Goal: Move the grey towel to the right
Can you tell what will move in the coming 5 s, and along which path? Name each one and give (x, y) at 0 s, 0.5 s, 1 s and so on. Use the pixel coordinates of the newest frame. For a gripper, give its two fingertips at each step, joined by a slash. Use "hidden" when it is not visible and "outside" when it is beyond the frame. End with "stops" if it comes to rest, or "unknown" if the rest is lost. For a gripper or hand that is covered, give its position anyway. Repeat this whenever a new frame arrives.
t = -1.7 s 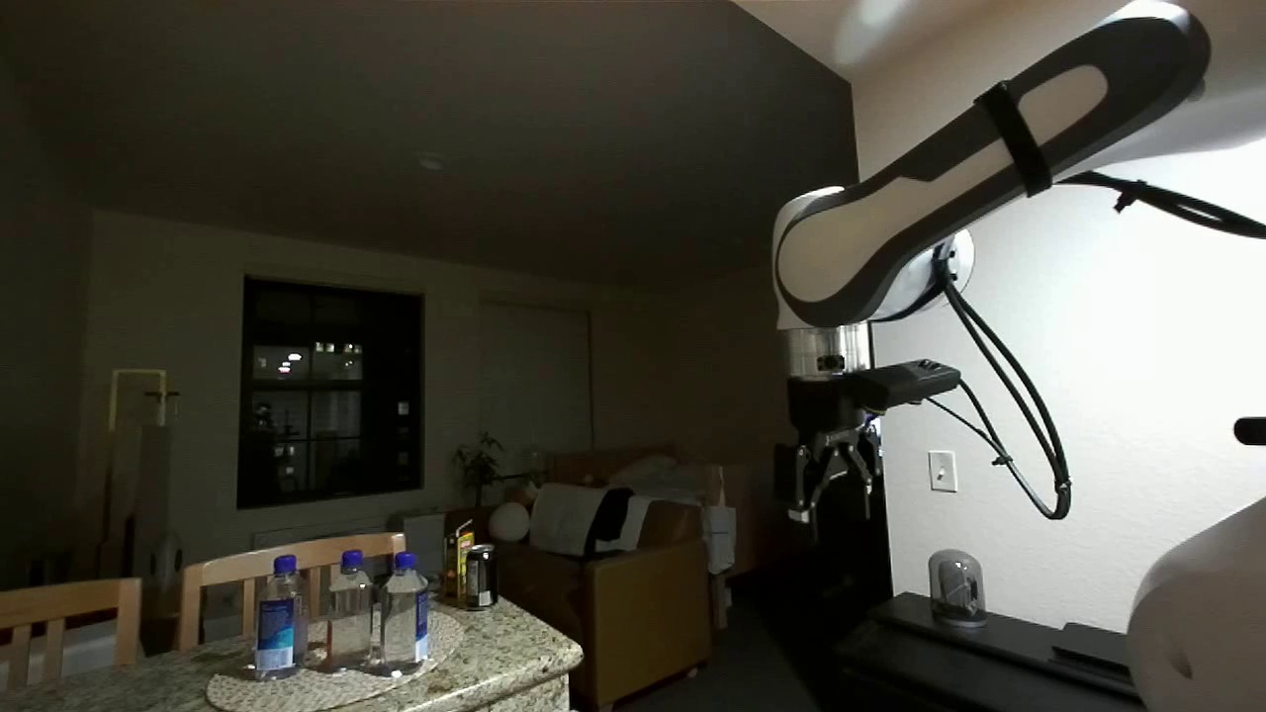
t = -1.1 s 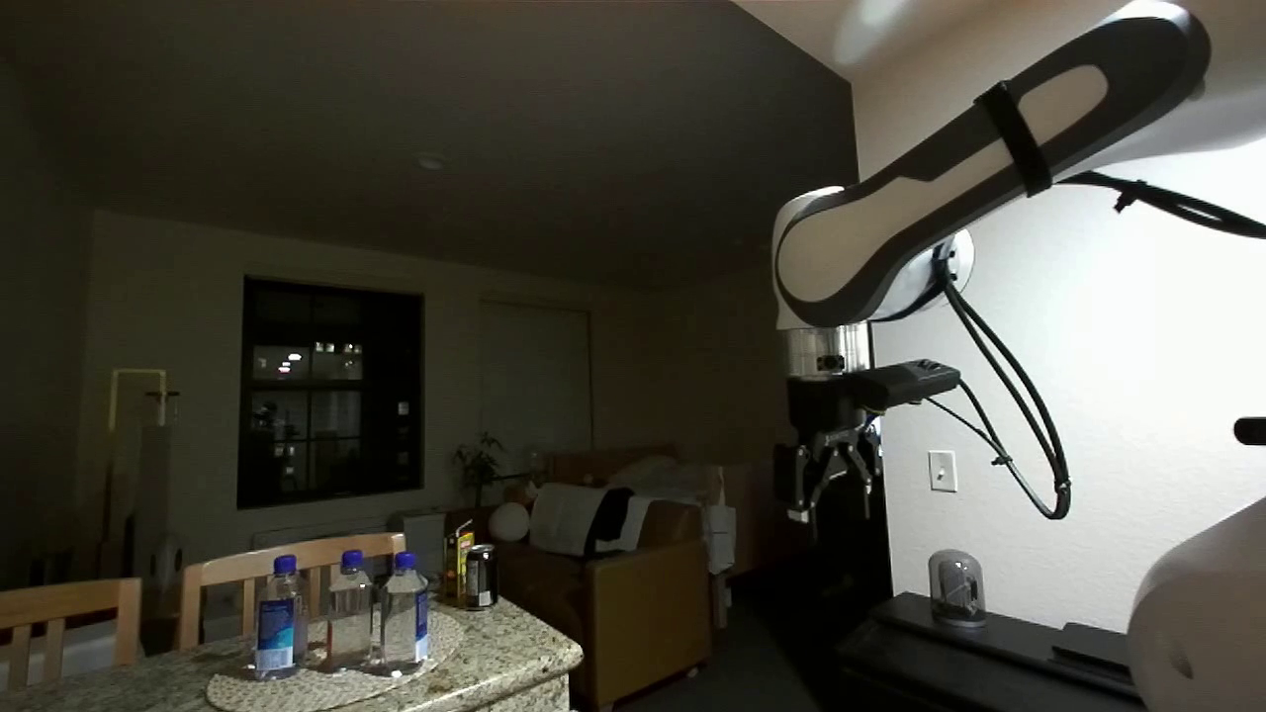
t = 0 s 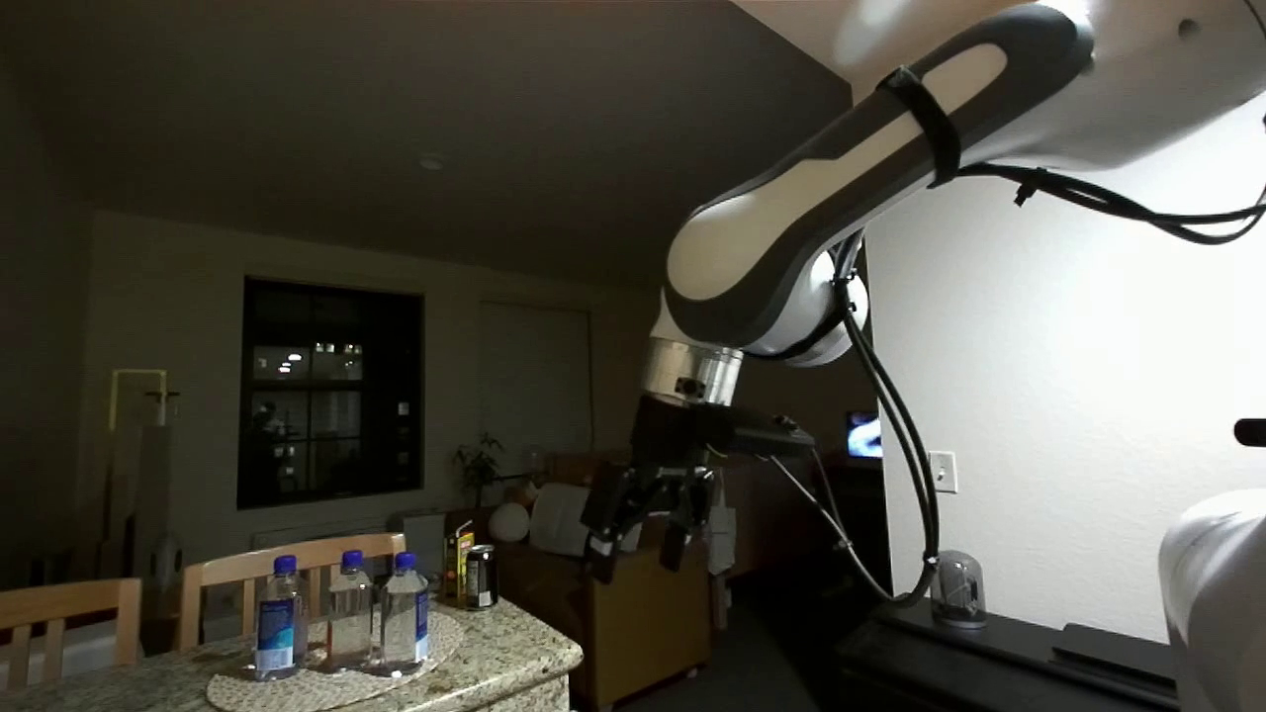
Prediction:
gripper: (668, 567)/(605, 579) (607, 597)/(537, 617) (604, 596)/(533, 616) (510, 626)/(429, 662) outside outside outside outside outside outside outside

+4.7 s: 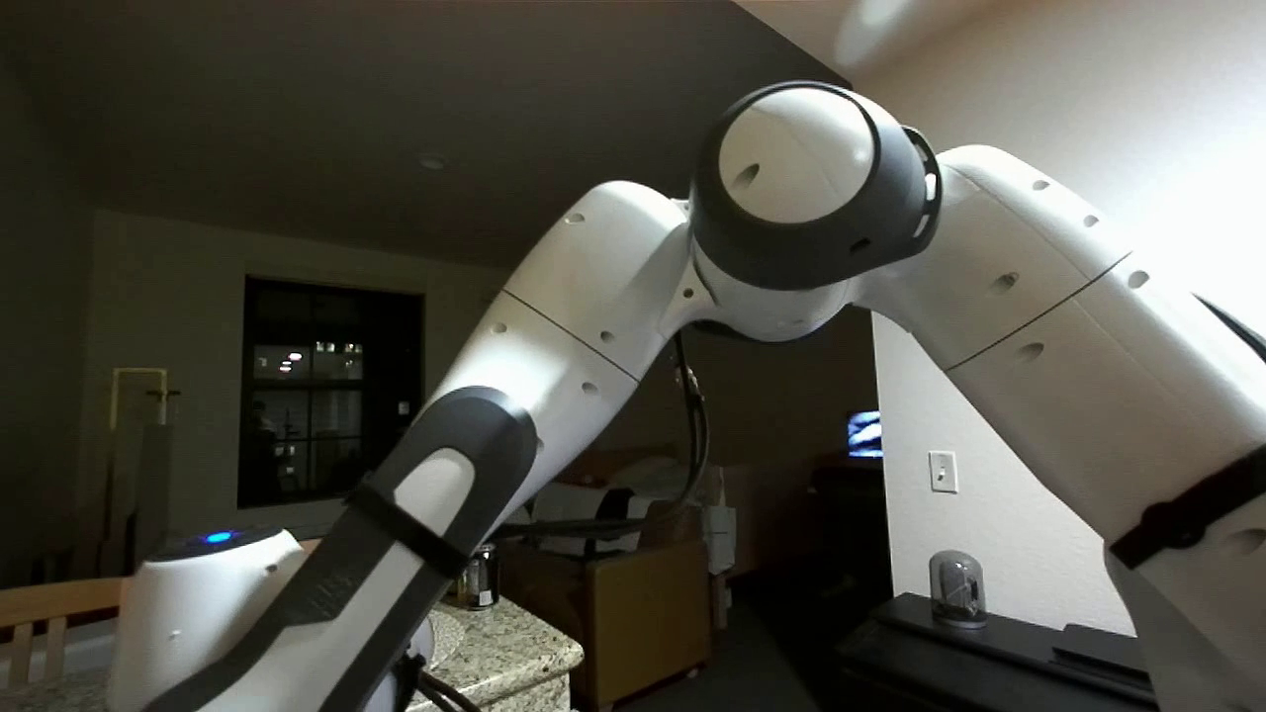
grey towel: hidden hidden (273, 706) (343, 670) (439, 670) (415, 683) (332, 692) (404, 690) (471, 690) (495, 687) (519, 684)
gripper: outside outside outside (336, 656)/(326, 661) (418, 671)/(410, 674) outside outside outside outside (460, 705)/(455, 707) (493, 655)/(489, 657)

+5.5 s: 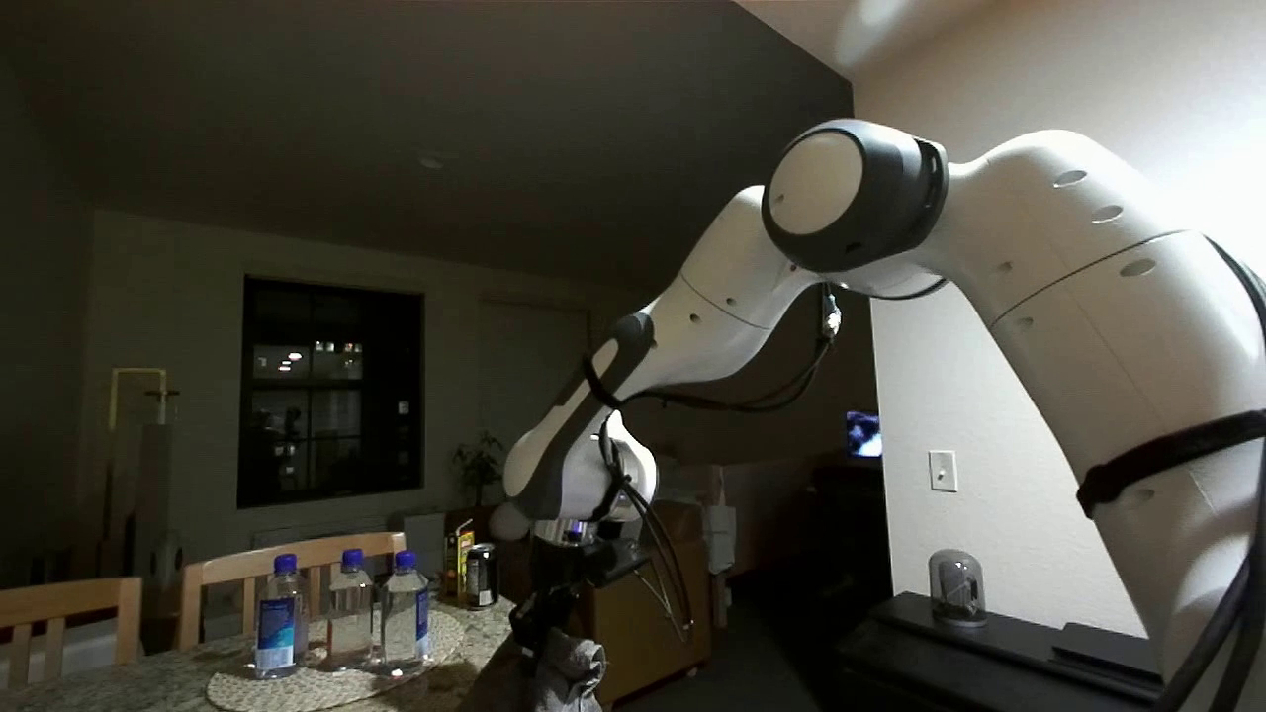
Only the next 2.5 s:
grey towel: (542, 680) (573, 694) (580, 701) stops
gripper: (533, 670)/(529, 673) (559, 710)/outside (559, 687)/(527, 706) (562, 615)/(514, 629) (578, 584)/(529, 594) (615, 529)/(566, 544)

